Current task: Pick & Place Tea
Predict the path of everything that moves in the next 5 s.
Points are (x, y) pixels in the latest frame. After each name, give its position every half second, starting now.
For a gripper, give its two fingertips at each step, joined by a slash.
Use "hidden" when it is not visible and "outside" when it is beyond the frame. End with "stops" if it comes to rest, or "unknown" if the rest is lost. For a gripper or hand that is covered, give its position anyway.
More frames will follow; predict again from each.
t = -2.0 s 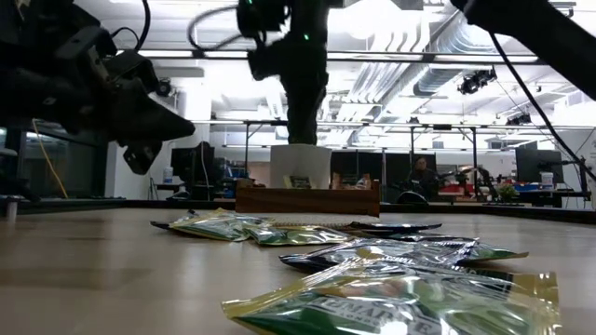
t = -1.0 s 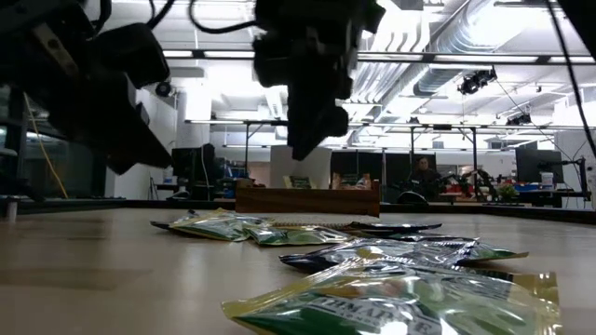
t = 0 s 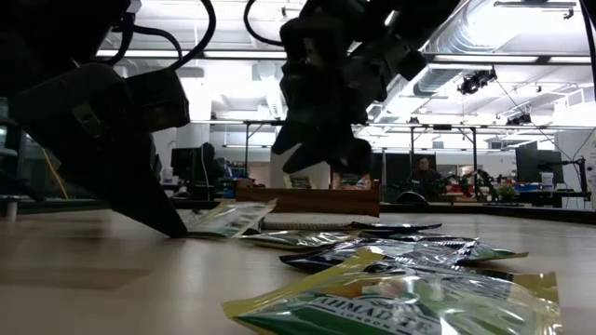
green and yellow tea packet: (228, 221) (229, 221) (229, 221) (227, 219) (226, 217) (251, 191) (299, 140) (313, 135) (313, 162) (311, 174) (311, 179)
robot's left gripper: (180, 226)/(180, 226) (177, 231)/(177, 231) (176, 232)/(176, 232) (176, 232)/(176, 232) (180, 229)/(180, 229) (185, 170)/(184, 168) (192, 146)/(192, 143) (209, 126)/(209, 123) stops
robot's right gripper: (276, 150)/(285, 168) (267, 158)/(279, 177) (259, 183)/(282, 213) (251, 189)/(267, 210) (258, 200)/(259, 201) (268, 172)/(268, 172) (326, 120)/(326, 120) (323, 114)/(323, 114) (322, 156)/(322, 156) (317, 165)/(317, 165) (321, 167)/(321, 167)

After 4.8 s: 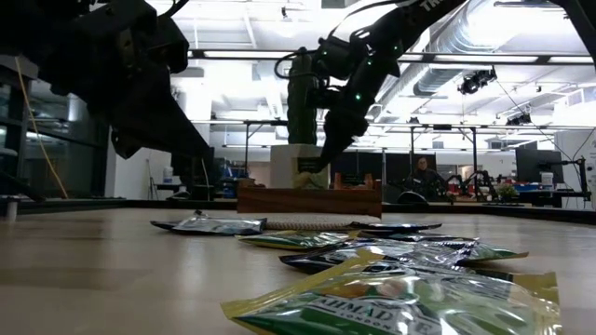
green and yellow tea packet: (311, 175) (311, 185) (310, 194) stops
green and yellow tea packet: (299, 239) (299, 239) (299, 239) (299, 239) (299, 239) (300, 239) (307, 238) (326, 239) stops
robot's left gripper: (209, 128)/(210, 123) (208, 130)/(209, 125) (204, 131)/(205, 127) (213, 105)/(213, 100) (229, 138)/(229, 138) (289, 170)/(289, 170) (281, 213)/(281, 213) (265, 267)/(265, 267) (260, 270)/(260, 270) stops
robot's right gripper: (320, 167)/(320, 167) (320, 167)/(320, 167) (321, 165)/(323, 166) (327, 132)/(332, 139) (323, 125)/(326, 133) (341, 149)/(346, 159) (331, 131)/(336, 144) (332, 144)/(342, 162) (328, 173)/(344, 196) (320, 198)/(335, 219) (332, 224)/(347, 240)

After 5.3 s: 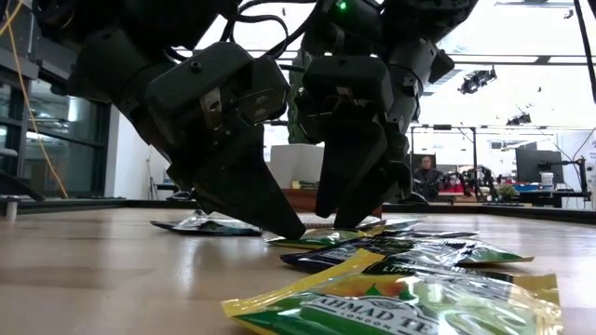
green and yellow tea packet: (326, 239) (326, 239) (326, 239) (326, 239) (326, 239) (324, 237) (315, 236) (320, 225) (321, 160) (317, 117) (312, 140)
robot's left gripper: (261, 270)/(261, 270) (261, 270)/(261, 270) (261, 269)/(261, 269) (260, 270)/(260, 270) (262, 268)/(262, 268) (261, 268)/(261, 268) (260, 243)/(260, 243) (179, 208)/(179, 208) (182, 151)/(182, 151) (156, 163)/(156, 163) (163, 140)/(163, 140)
robot's right gripper: (339, 242)/(354, 258) (348, 259)/(355, 262) (361, 266)/(365, 261) (368, 268)/(374, 265) (356, 262)/(363, 265) (354, 262)/(356, 263) (352, 261)/(352, 261) (346, 250)/(346, 250) (344, 152)/(344, 152) (325, 95)/(325, 95) (322, 133)/(322, 133)

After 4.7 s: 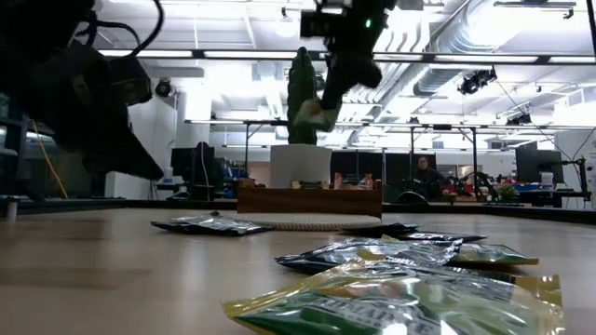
green and yellow tea packet: (317, 114) (309, 156) (310, 172) (310, 178) stops
robot's left gripper: (159, 157)/(159, 157) (158, 142)/(158, 142) (156, 144)/(156, 144) (155, 145)/(155, 145) (155, 145)/(155, 145) (155, 145)/(155, 145) (155, 145)/(155, 145) (148, 147)/(148, 147) (139, 143)/(139, 143) (160, 68)/(160, 68) (166, 43)/(166, 43)
robot's right gripper: (326, 106)/(326, 106) (314, 146)/(314, 146) (315, 165)/(315, 165) (314, 168)/(314, 168) (324, 174)/(322, 171) (324, 178)/(320, 170) (315, 165)/(314, 156) (291, 145)/(295, 143) (318, 130)/(322, 140) (381, 132)/(389, 143) (444, 93)/(451, 109)

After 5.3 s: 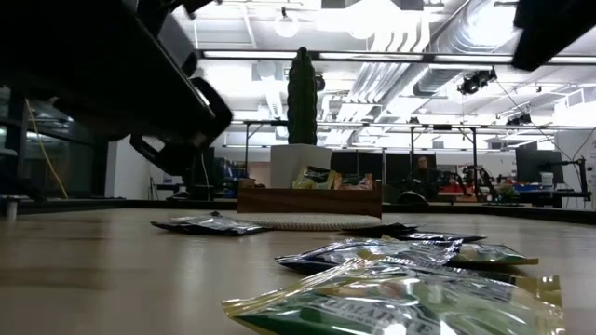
green and yellow tea packet: (405, 303) (405, 303) (405, 303) (405, 303) (405, 303) (421, 301) (458, 295) (478, 292) (484, 291) (490, 288) (496, 286)
robot's left gripper: (199, 36)/(199, 36) (348, 67)/(348, 67) (338, 116)/(338, 116) (344, 119)/(344, 119) (356, 133)/(356, 133) (322, 196)/(322, 196) outside outside outside outside outside
robot's right gripper: (514, 43)/(513, 73) outside outside outside outside/(518, 17) (524, 79)/(522, 143) (544, 98)/(545, 169) (522, 139)/(542, 215) (501, 181)/(529, 264) (506, 189)/(531, 262) (550, 223)/(553, 233)

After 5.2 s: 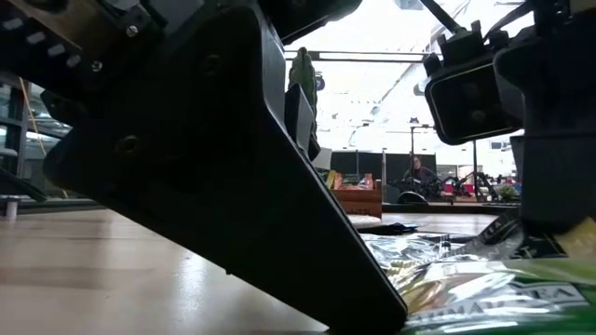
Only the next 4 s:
green and yellow tea packet: (498, 285) (505, 290) (496, 279) (470, 195) (337, 63) (329, 94) (321, 124) (311, 147) (311, 163)
robot's left gripper: outside outside (327, 27)/(327, 27) (235, 65)/(235, 65) (188, 37)/(188, 37) (143, 37)/(143, 37) (135, 30)/(135, 30) (153, 42)/(153, 42) (161, 47)/(161, 47)
robot's right gripper: (553, 228)/(554, 229) (563, 231)/(563, 231) (569, 248)/(569, 248) (488, 116)/(488, 116) (368, 33)/(368, 33) (326, 75)/(326, 75) (329, 111)/(329, 111) (313, 128)/(313, 128) (318, 146)/(318, 146)

